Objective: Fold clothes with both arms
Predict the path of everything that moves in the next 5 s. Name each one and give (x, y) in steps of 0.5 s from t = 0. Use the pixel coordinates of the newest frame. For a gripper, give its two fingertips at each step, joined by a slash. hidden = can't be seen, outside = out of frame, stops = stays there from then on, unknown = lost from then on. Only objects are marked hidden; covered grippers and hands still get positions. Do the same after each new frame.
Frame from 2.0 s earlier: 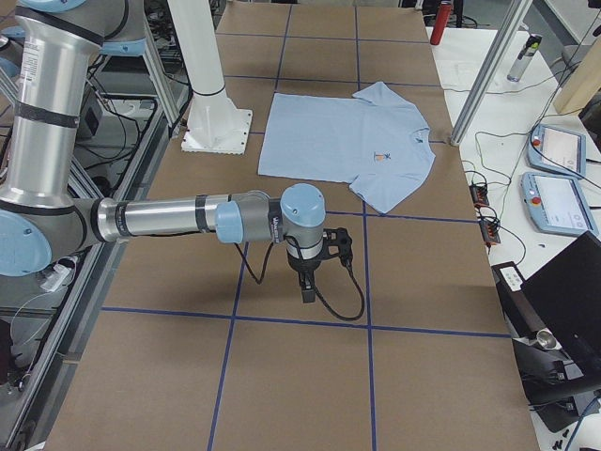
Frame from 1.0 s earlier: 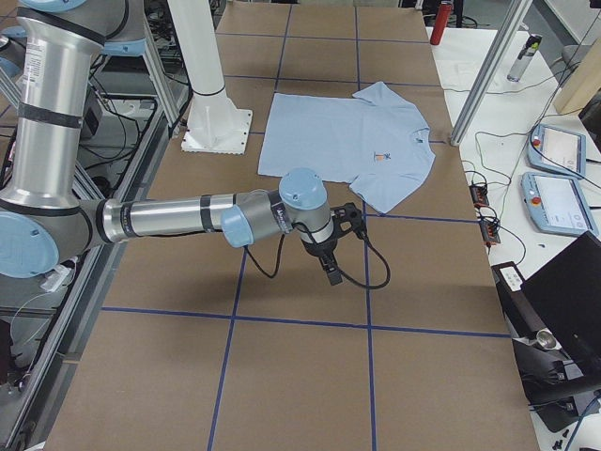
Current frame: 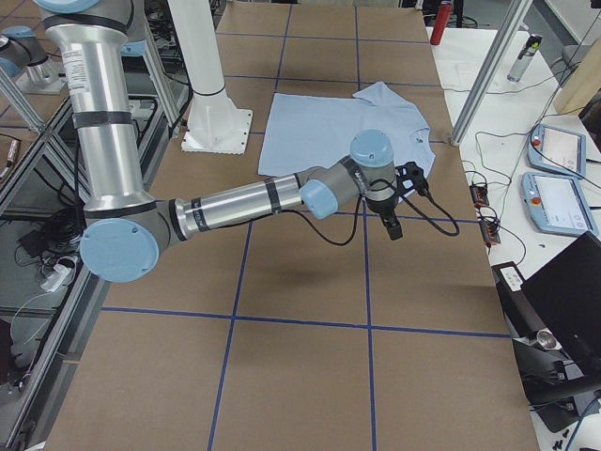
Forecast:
robot's right gripper: (381, 210)/(394, 236) (395, 187)/(401, 208) (388, 192)/(391, 204) (387, 203)/(389, 213) (385, 207)/(387, 215) (385, 209)/(386, 213) (387, 205)/(387, 205) (392, 177)/(392, 177) (386, 158)/(386, 158) stops

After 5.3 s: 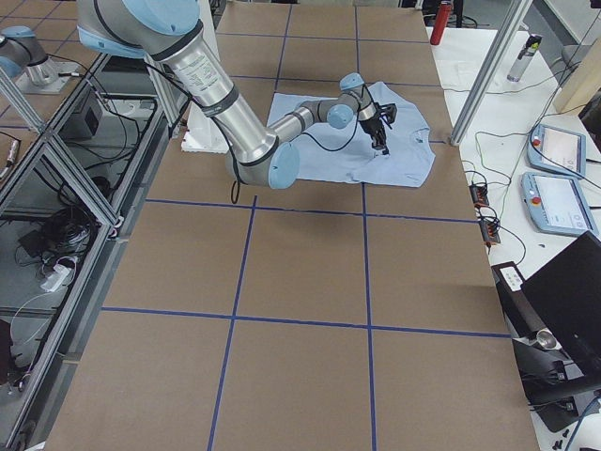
robot's left gripper: outside outside outside outside/(361, 0) (372, 26)/(372, 31) (378, 57)/(379, 62) (380, 73)/(383, 77) (379, 79)/(380, 83) (376, 83)/(378, 86) (379, 84)/(379, 84) (380, 90)/(380, 90)
robot's right gripper: (386, 154)/(386, 154) (388, 142)/(387, 148) (397, 128)/(401, 143) (411, 148)/(422, 167) (409, 171)/(421, 194) (407, 175)/(419, 198) stops

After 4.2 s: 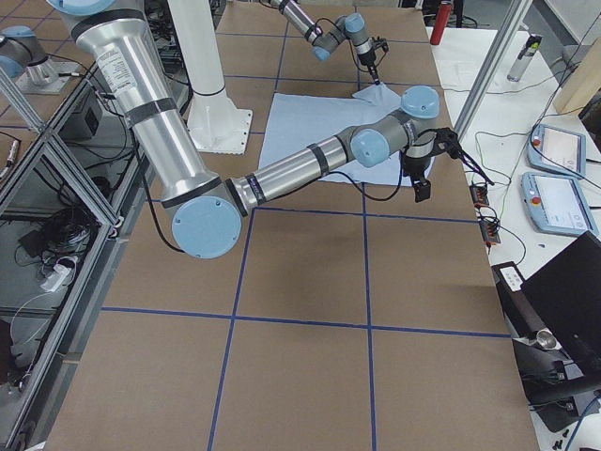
robot's left gripper: (377, 84)/(377, 84) (380, 85)/(380, 85) (379, 94)/(379, 94) (378, 101)/(378, 102) (375, 108)/(375, 108) (374, 104)/(376, 111) (361, 87)/(363, 97) (337, 74)/(337, 82) (305, 76)/(306, 82) (282, 84)/(284, 89) (278, 91)/(280, 95)
robot's right gripper: (407, 177)/(418, 200) (407, 176)/(419, 200) (407, 177)/(418, 200) (406, 177)/(418, 200) (406, 178)/(417, 201) (402, 173)/(412, 196) (368, 150)/(371, 171) (319, 138)/(316, 157) (280, 133)/(274, 153) (268, 137)/(261, 155) (268, 137)/(260, 155)

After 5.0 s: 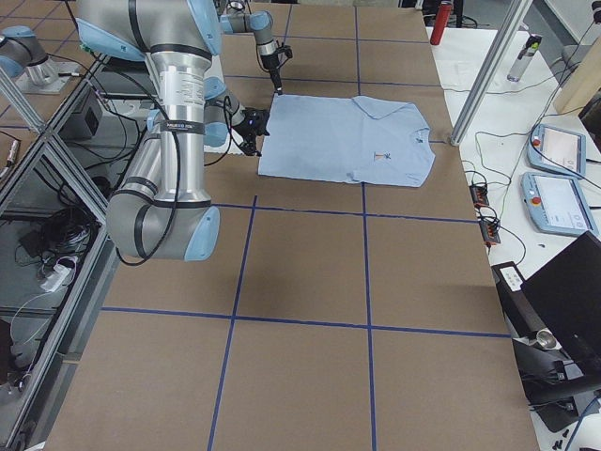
light blue t-shirt: (346, 141) (346, 141) (346, 141) (346, 141) (346, 141) (346, 141) (345, 141) (345, 138) (328, 129) (323, 125) (331, 128)
robot's left gripper: (278, 91)/(280, 96) (277, 95)/(279, 99) (277, 98)/(277, 99) (277, 98)/(277, 98) (277, 97)/(277, 97) (277, 97)/(277, 97) (276, 97)/(277, 97) (276, 93)/(276, 93) (261, 56)/(261, 56) (272, 40)/(272, 40) (315, 44)/(315, 44)
robot's right gripper: (268, 137)/(260, 155) (268, 137)/(260, 155) (268, 139)/(260, 157) (266, 155)/(259, 169) (265, 163)/(259, 174) (265, 166)/(260, 175) (264, 169)/(261, 175) (265, 165)/(265, 165) (254, 134)/(254, 134) (272, 118)/(272, 118) (321, 121)/(321, 121)

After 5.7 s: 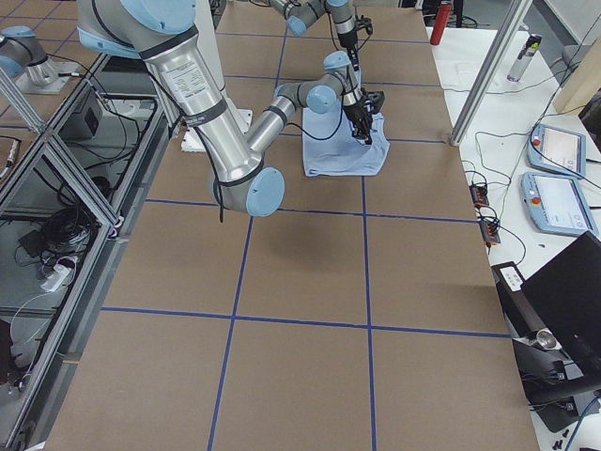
light blue t-shirt: (343, 132) (343, 134) (344, 134) (344, 134) (344, 134) (344, 134) (344, 134) (344, 134) (346, 129) (349, 121) (354, 115)
robot's left gripper: (355, 70)/(355, 70) (365, 86)/(365, 86) (365, 87)/(366, 89) (354, 78)/(356, 87) (323, 80)/(323, 88) (309, 90)/(310, 95) (306, 92)/(307, 95) (306, 94)/(307, 94) (308, 93)/(308, 93) (329, 81)/(329, 81) (365, 70)/(365, 70)
robot's right gripper: (369, 144)/(369, 144) (374, 159)/(374, 160) (374, 160)/(373, 163) (375, 147)/(373, 162) (368, 148)/(368, 167) stops

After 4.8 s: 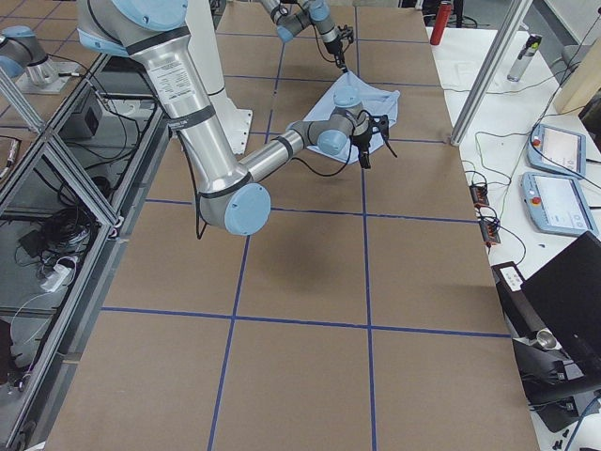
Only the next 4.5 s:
light blue t-shirt: (350, 117) (357, 112) (364, 106) (370, 101) (370, 101) (370, 101) (370, 101) (370, 101) (369, 103) (366, 110)
robot's left gripper: (346, 72)/(346, 72) (385, 66)/(385, 66) (399, 61)/(399, 63) (389, 53)/(387, 63) (384, 49)/(382, 59) stops
robot's right gripper: (368, 148)/(368, 167) (368, 147)/(368, 166) (368, 143)/(368, 163) (370, 124)/(366, 141) (365, 118)/(361, 129) (360, 121)/(358, 131) (359, 126)/(357, 134) (358, 127)/(356, 134) (357, 130)/(357, 130) (351, 136)/(350, 137)

